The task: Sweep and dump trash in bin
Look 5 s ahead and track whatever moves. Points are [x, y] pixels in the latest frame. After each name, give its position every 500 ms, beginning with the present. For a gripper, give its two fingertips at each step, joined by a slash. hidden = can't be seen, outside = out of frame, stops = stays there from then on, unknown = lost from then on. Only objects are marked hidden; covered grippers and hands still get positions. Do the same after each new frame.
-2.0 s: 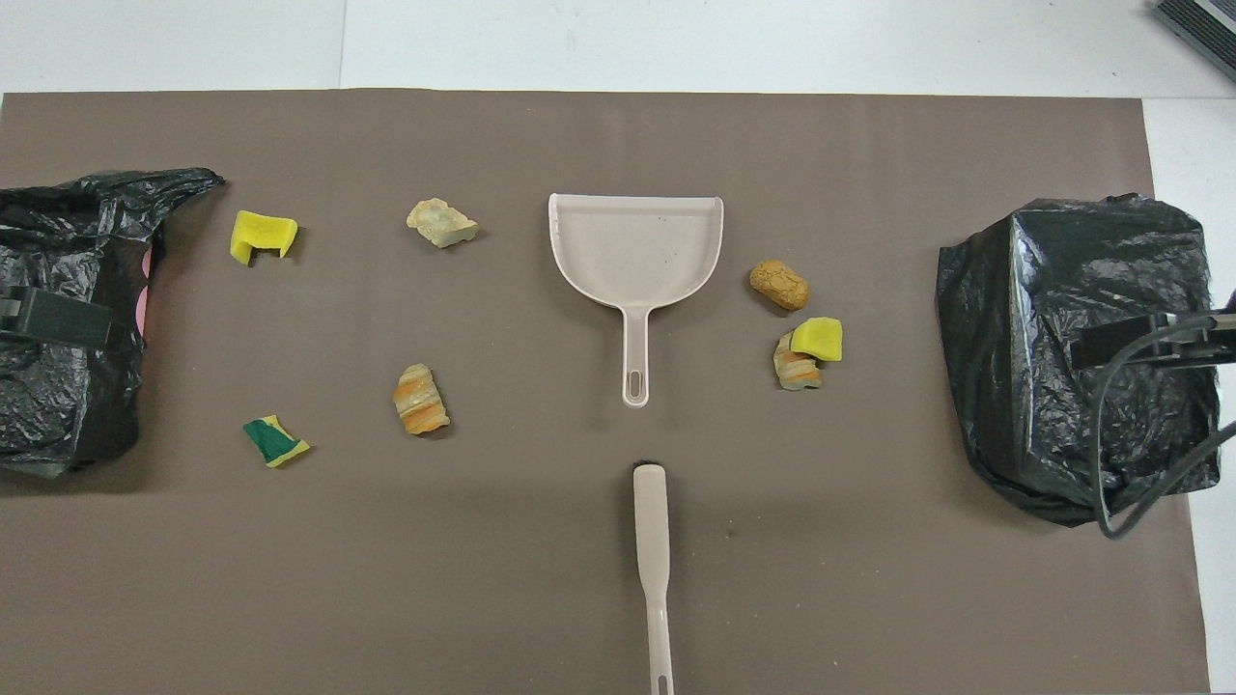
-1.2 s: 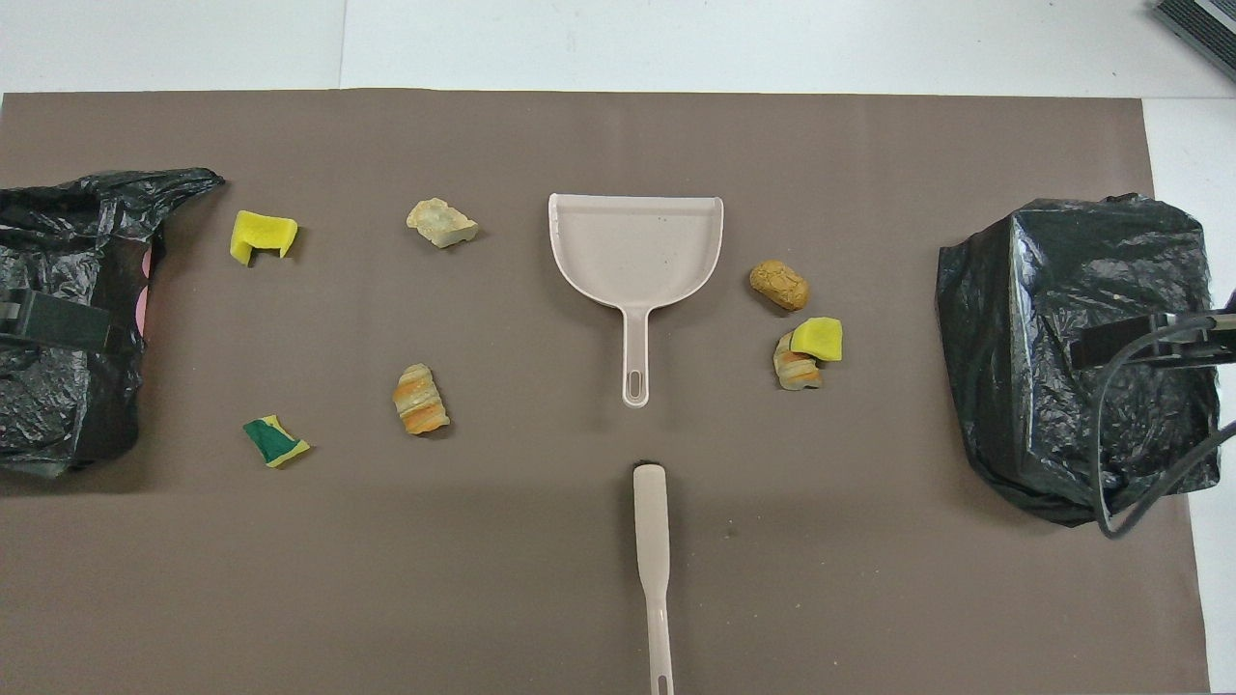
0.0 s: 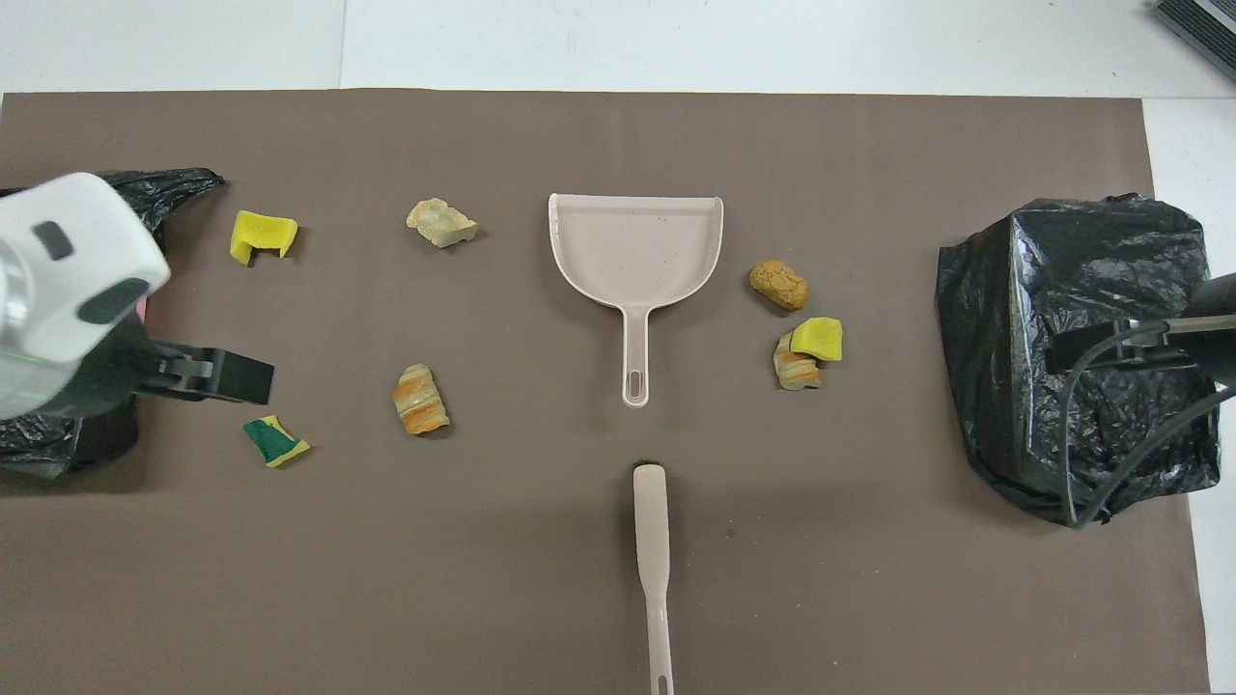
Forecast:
beige hand brush: [653, 577] [653, 577] [653, 577] [653, 577] [653, 577] [652, 578] [596, 561] [489, 516] [343, 487] [246, 497] [243, 506]
robot's left gripper: [252, 386]/[140, 375] [511, 484]/[410, 476] [640, 567]/[551, 564] [692, 609]/[614, 607] [693, 634]/[618, 630] [673, 630]/[634, 628] [637, 627]/[617, 628] [512, 557]/[490, 562] [374, 519]/[352, 529] [275, 529]/[253, 541] [274, 542]/[252, 550]
robot's right gripper: [1157, 357]/[1054, 360] [1054, 323]/[964, 327] [932, 296]/[853, 296] [871, 296]/[795, 289] [859, 297]/[784, 289] [838, 303]/[763, 296] [834, 305]/[758, 297] [775, 314]/[699, 306] [713, 337]/[641, 329] [682, 351]/[610, 349] [679, 365]/[615, 365]

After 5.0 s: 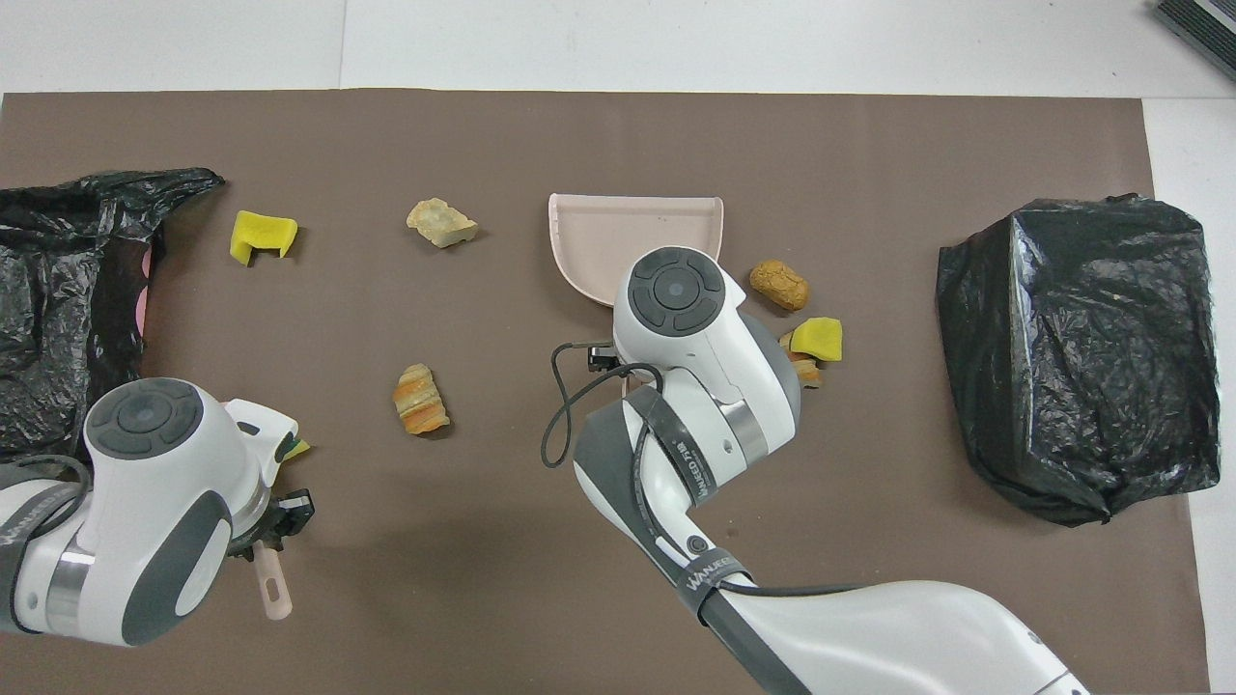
pale pink dustpan: [635, 266] [639, 266] [630, 261] [623, 270] [614, 323] [591, 370] [585, 379] stops
beige hand brush: [243, 506] [360, 490] [328, 452] [213, 355] [190, 283] [272, 268] [337, 268] [398, 305] [456, 370] [458, 406] [346, 422]
notched yellow sponge piece: [263, 236] [263, 236] [263, 236] [263, 236] [263, 236] [335, 237] [398, 247] [465, 294] [538, 357] [562, 380] [564, 384]
green and yellow sponge piece: [276, 442] [393, 419] [390, 404] [384, 402] [382, 402] [382, 402] [382, 402] [382, 402] hidden hidden [382, 402]
pale bread piece: [442, 222] [442, 222] [442, 222] [442, 222] [442, 222] [442, 222] [442, 222] [496, 242] [528, 255] stops
orange striped bread piece: [419, 400] [430, 396] [438, 394] [438, 394] [438, 394] [438, 394] [438, 394] [438, 394] hidden hidden [444, 432]
robot's left gripper: [276, 541]/[253, 550] [381, 524]/[359, 529] [344, 490]/[321, 493] [215, 399]/[192, 399] [189, 314]/[167, 313] [264, 306]/[243, 302] [329, 308]/[312, 299] [384, 339]/[368, 329] [436, 425]/[420, 414] [459, 452]/[439, 443] [358, 463]/[335, 465]
robot's right gripper: [678, 365]/[615, 365] [656, 367]/[632, 367] [655, 363]/[631, 365] [705, 348]/[683, 362] [728, 366]/[716, 388] [705, 400]/[697, 424] [703, 402]/[696, 426] [704, 403]/[696, 427] [705, 404]/[696, 427] [705, 404]/[696, 427] [708, 394]/[703, 418]

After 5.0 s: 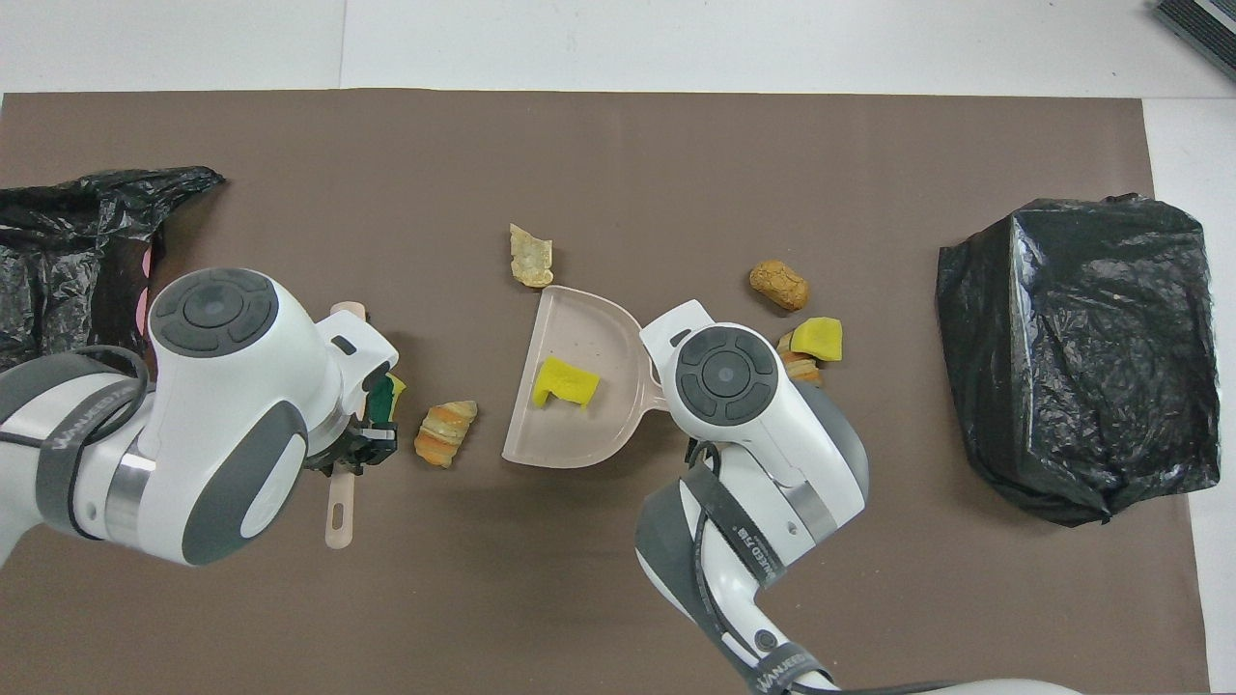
pale pink dustpan: [591, 382] [589, 386] [589, 386] [589, 386] [589, 380] [590, 367] [595, 359] stops
beige hand brush: [344, 423] [312, 485] [436, 500] [511, 478] [542, 462] [486, 395] [429, 309] [429, 268] [471, 291] [509, 336] [489, 330]
notched yellow sponge piece: [564, 384] [564, 388] [564, 388] [595, 369] [611, 360] [617, 347] stops
green and yellow sponge piece: [382, 402] [382, 402] [442, 402] [534, 370] [571, 353] [570, 331] [580, 318] [581, 317] [576, 326] [543, 388] [541, 382]
pale bread piece: [531, 257] [531, 257] [531, 257] [531, 257] [531, 257] [531, 257] [531, 257] [533, 260] [544, 283] [552, 353] [552, 348]
orange striped bread piece: [444, 432] [444, 432] [460, 430] [580, 410] [610, 399] [612, 388] [612, 380] [612, 378] [610, 380] [595, 392] [599, 388]
robot's left gripper: [356, 464]/[333, 466] [335, 524]/[314, 534] [460, 533]/[441, 541] [532, 510]/[512, 514] [565, 501]/[545, 503] [494, 437]/[474, 436] [417, 347]/[397, 341] [423, 308]/[406, 300] [460, 334]/[445, 322] [487, 384]/[472, 371] [486, 387]/[468, 377]

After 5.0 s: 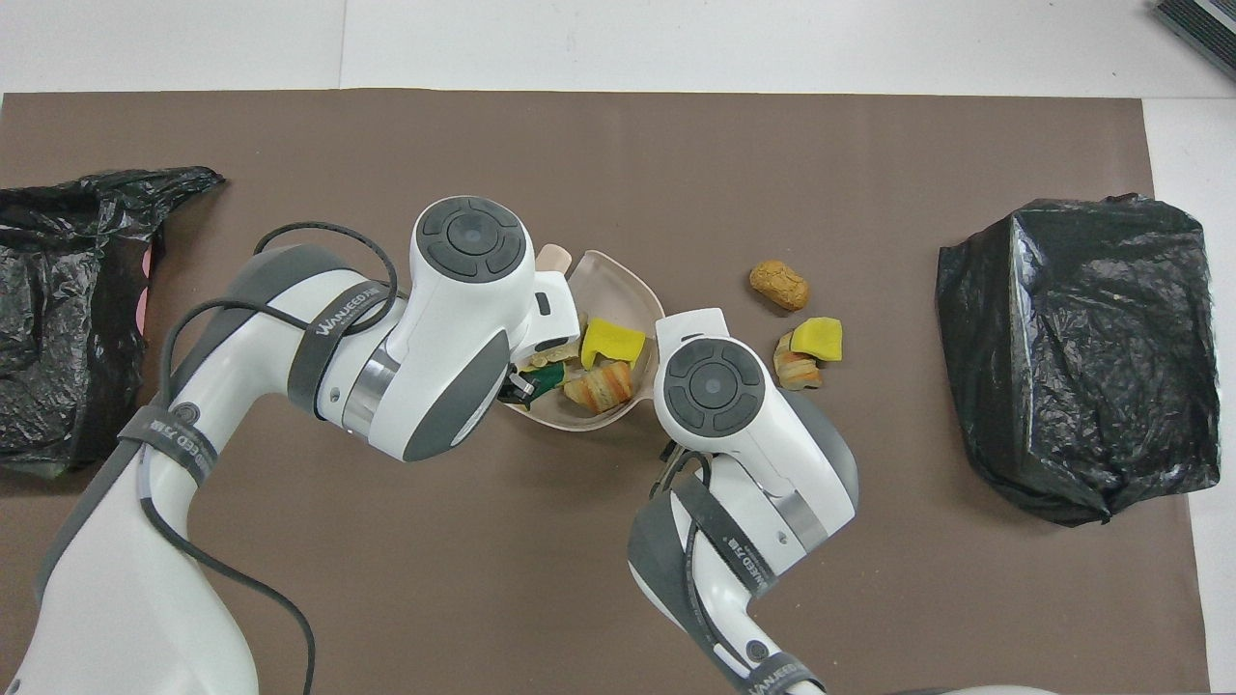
pale pink dustpan: [597, 357] [600, 355] [655, 322] [767, 256] [928, 205] [1080, 239] [1181, 281] [1217, 324] [1201, 344] [1215, 347] [1230, 352]
beige hand brush: [489, 330] [475, 323] [442, 369] [496, 486] [567, 578] [582, 610] [587, 614] stops
notched yellow sponge piece: [612, 342] [616, 340] [669, 311] [778, 246] [940, 197] [1090, 230] [1201, 271] [1221, 313] [1134, 328] [1110, 330] [1118, 330]
green and yellow sponge piece: [541, 382] [546, 380] [592, 349] [691, 283] [843, 235] [994, 276] [1107, 327] [1142, 379] [1100, 405] [1079, 430] [1078, 432]
pale bread piece: [552, 347] [558, 341] [612, 306] [714, 237] [872, 186] [1020, 223] [1130, 272] [1156, 325] [1076, 335] [1048, 338] [1047, 338]
orange striped bread piece: [599, 388] [602, 386] [654, 356] [757, 299] [913, 253] [1065, 286] [1181, 327] [1210, 367] [1157, 384] [1109, 403] [1105, 405]
robot's left gripper: [487, 387]/[469, 377] [480, 373]/[460, 365] [437, 418]/[414, 414] [507, 531]/[484, 531] [583, 637]/[561, 638] [601, 678]/[580, 680] [606, 679]/[585, 680] [605, 678]/[584, 679] [619, 670]/[566, 674] [598, 557]/[522, 550] [506, 352]/[422, 339]
robot's right gripper: [706, 404]/[693, 424] [707, 403]/[694, 424] [771, 377]/[757, 398] [894, 328]/[875, 350] [1063, 288]/[1042, 310] outside/[1220, 336] outside outside outside outside outside

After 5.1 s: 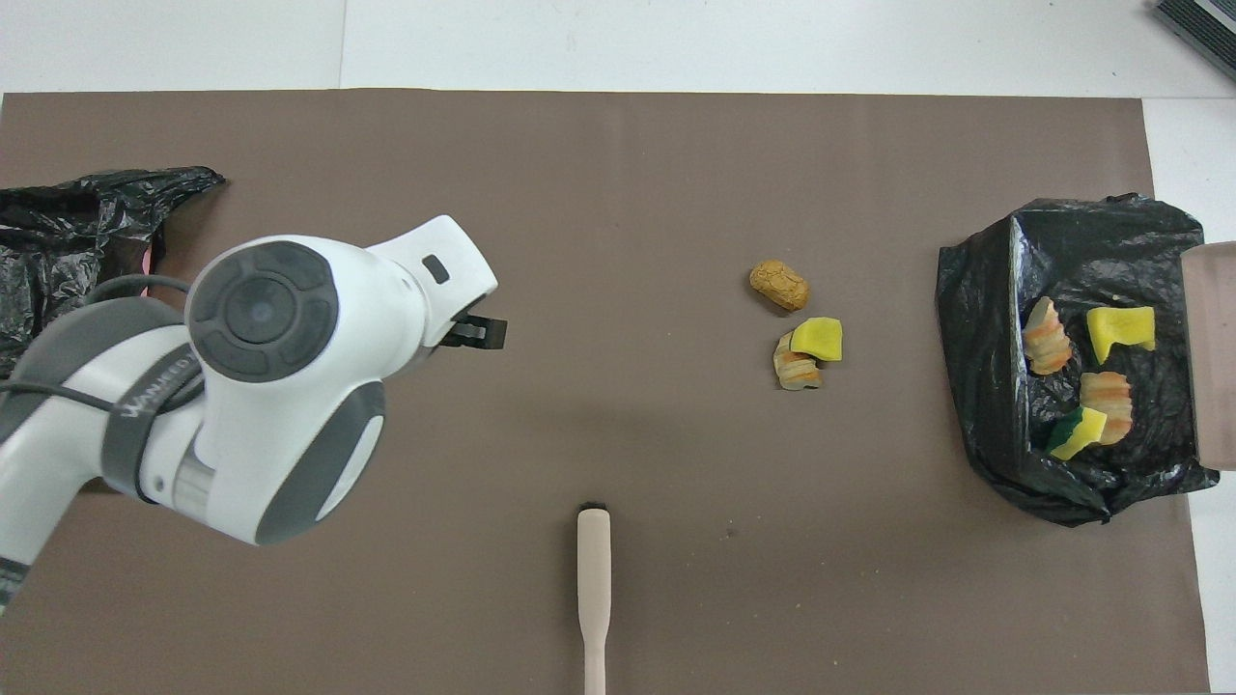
pale pink dustpan: [1232, 353] [1123, 308] [937, 256] [757, 234] [656, 243] [589, 259] [569, 268] stops
robot's left gripper: [479, 328]/[393, 315] [290, 282]/[181, 267] [190, 341]/[75, 320] [156, 327]/[41, 304] [128, 311]/[10, 290] [125, 321]/[8, 300] [112, 329]/outside [108, 329]/outside [108, 329]/outside [108, 329]/outside [123, 329]/[6, 308]
robot's right gripper: outside outside [1070, 341]/[1043, 366] [816, 354]/[787, 364] [660, 343]/[633, 343] [595, 354]/[570, 354] [585, 362]/[552, 362] [629, 343]/[552, 340] [686, 440]/[596, 436] [668, 592]/[583, 585] [634, 676]/[556, 666]

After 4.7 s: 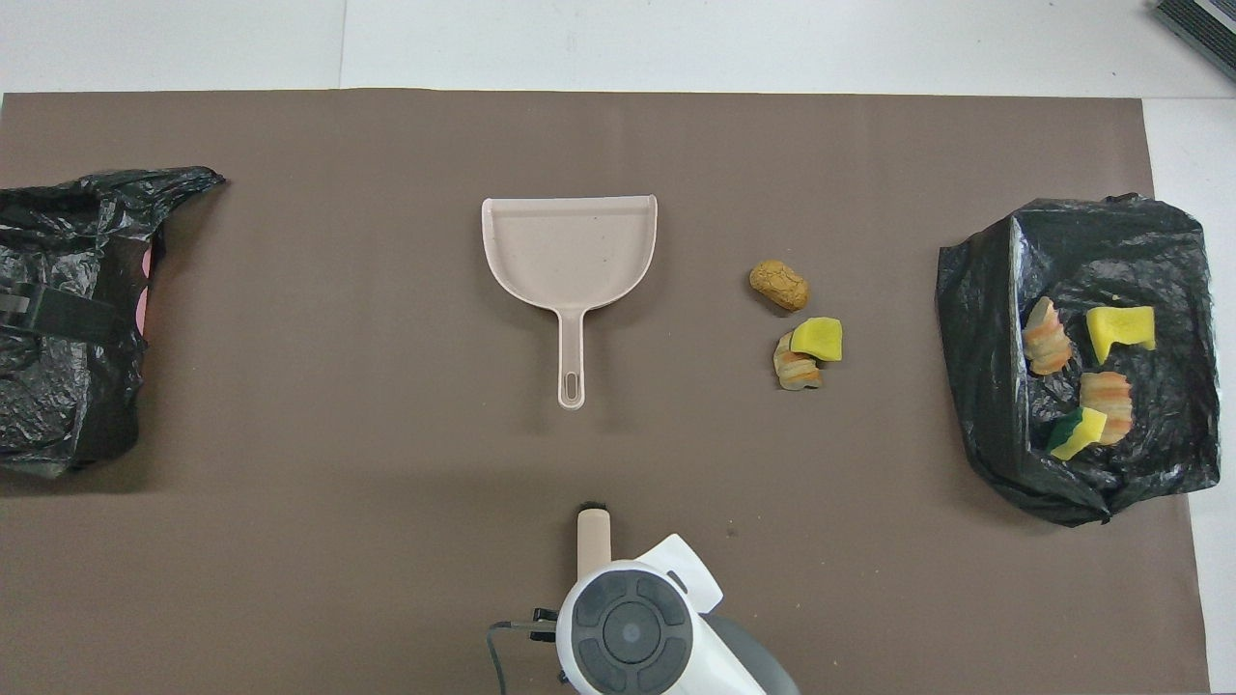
pale pink dustpan: [570, 268] [570, 268] [570, 268] [570, 268] [570, 268] [570, 268] [582, 265] [594, 251] [606, 290] [613, 345] [606, 373]
beige hand brush: [595, 612] [595, 612] [596, 612] [601, 612] [643, 599] [752, 545] [866, 439] [891, 365] [874, 360] [817, 387] [734, 402]
brown oval nugget: [778, 286] [778, 286] [778, 286] [778, 286] [778, 286] [778, 286] [778, 286] [778, 286] [778, 286] [757, 286] [726, 279]
small yellow sponge chunk: [819, 338] [819, 338] [819, 338] [819, 338] [819, 338] [819, 338] [819, 338] [819, 338] [819, 338] [777, 357] [666, 380]
small striped bread piece: [796, 363] [796, 363] [796, 363] [796, 363] [796, 363] [796, 363] [796, 363] [796, 363] [796, 363] [752, 379] [655, 418]
robot's left gripper: [108, 330]/outside [163, 321]/[49, 297] [429, 317]/[334, 297] [581, 327]/[502, 316] [591, 334]/[518, 325] [600, 356]/[534, 347] [579, 354]/[555, 351] [561, 337]/[538, 328] [534, 364]/[517, 345] [521, 396]/[511, 372] [504, 416]/[498, 391]
robot's right gripper: [649, 635]/[567, 624] [633, 688]/[557, 679] outside outside outside/[603, 693] [753, 646]/[729, 643] [888, 519]/[863, 519] [918, 416]/[894, 419] [903, 419]/[881, 422] [840, 449]/[819, 451] [734, 471]/[714, 471]

